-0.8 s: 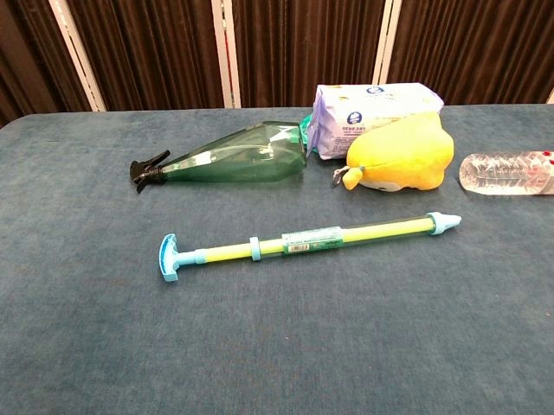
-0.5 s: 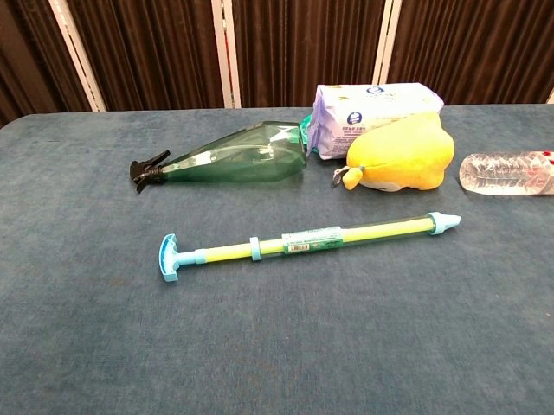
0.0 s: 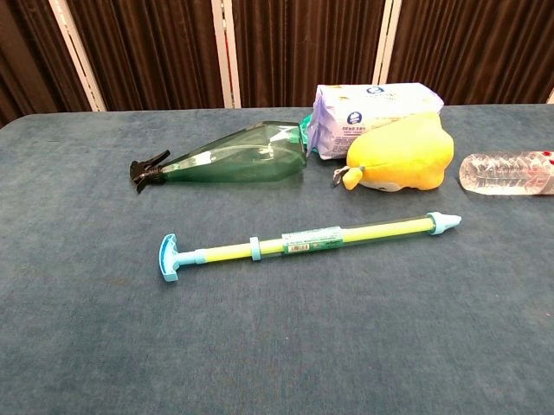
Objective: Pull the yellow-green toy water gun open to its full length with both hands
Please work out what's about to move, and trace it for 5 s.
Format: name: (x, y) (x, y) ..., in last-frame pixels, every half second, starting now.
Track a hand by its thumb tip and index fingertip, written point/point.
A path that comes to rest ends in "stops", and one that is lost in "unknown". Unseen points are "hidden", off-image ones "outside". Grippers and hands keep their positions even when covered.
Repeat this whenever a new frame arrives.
yellow-green toy water gun: (310, 239) (310, 239) (310, 239) (310, 239) (310, 239) (310, 239) (310, 239) (314, 235) (321, 235) (324, 233) (331, 228)
yellow plush toy: (400, 155) (400, 155) (400, 155) (400, 155) (395, 153) (388, 154) (387, 156) (389, 155) stops
left robot hand: outside outside outside outside outside outside outside outside (29, 238)/(36, 188) (140, 240)/(142, 202) (200, 262)/(197, 227)
right robot hand: outside (552, 252)/(552, 220) (499, 249)/(497, 223) (451, 239)/(448, 214) (422, 235)/(417, 212) (407, 236)/(403, 213) (403, 236)/(400, 218) (411, 235)/(408, 217) (422, 234)/(419, 216) (426, 229)/(424, 209) (431, 220)/(428, 200)

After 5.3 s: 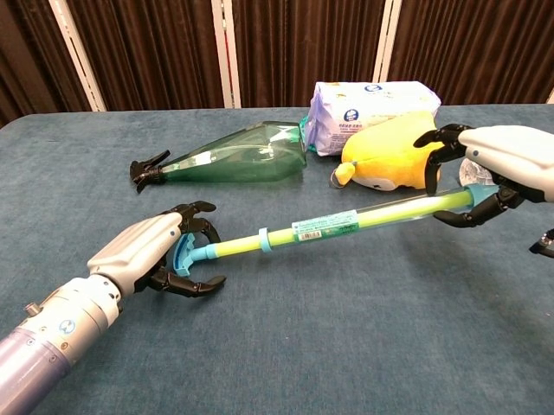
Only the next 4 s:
yellow-green toy water gun: (335, 224) (345, 210) (351, 197) (354, 189) (348, 184) (347, 181) (367, 190) (400, 205) (404, 225)
left robot hand: (224, 278)/(217, 243) (201, 245)/(198, 231) (179, 222)/(176, 206) (154, 219)/(151, 202) (118, 219)/(117, 201) (112, 216)/(122, 189) (113, 225)/(126, 170) (110, 244)/(115, 151) (76, 234)/(75, 129)
right robot hand: (435, 214)/(431, 195) (453, 201)/(450, 182) (483, 194)/(481, 174) (515, 183)/(514, 163) (544, 174)/(543, 154) (552, 174)/(552, 154) outside outside outside

